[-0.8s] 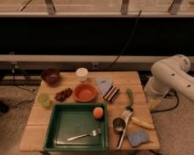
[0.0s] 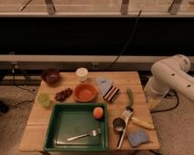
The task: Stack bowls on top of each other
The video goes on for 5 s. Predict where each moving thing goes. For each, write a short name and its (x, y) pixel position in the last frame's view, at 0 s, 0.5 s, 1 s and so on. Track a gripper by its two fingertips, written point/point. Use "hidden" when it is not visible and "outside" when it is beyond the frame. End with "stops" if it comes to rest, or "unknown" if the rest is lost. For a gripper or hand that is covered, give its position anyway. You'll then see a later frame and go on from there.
robot's right gripper: (148, 110)/(144, 92) (148, 110)/(144, 92) (148, 110)/(144, 92) (148, 109)/(144, 92) (139, 101)/(134, 85) (124, 95)/(118, 81) (112, 95)/(105, 82) (104, 95)/(96, 82) (100, 96)/(91, 85) (100, 96)/(91, 85) (99, 100)/(90, 88)

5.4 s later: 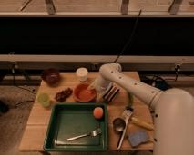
orange bowl: (85, 93) (83, 91) (84, 89) (83, 86) (75, 83) (66, 81) (62, 77) (58, 73) (55, 70) (50, 69) (49, 71)
robot's right gripper: (97, 102)/(88, 91) (93, 98)/(87, 92) (91, 95)/(90, 94) (91, 94)/(90, 93) (83, 90)/(82, 89) (76, 87)/(75, 86) (72, 80)/(71, 80) (67, 77)/(66, 76) (64, 75)/(63, 74) (62, 75)/(56, 71) (64, 77)/(52, 69)

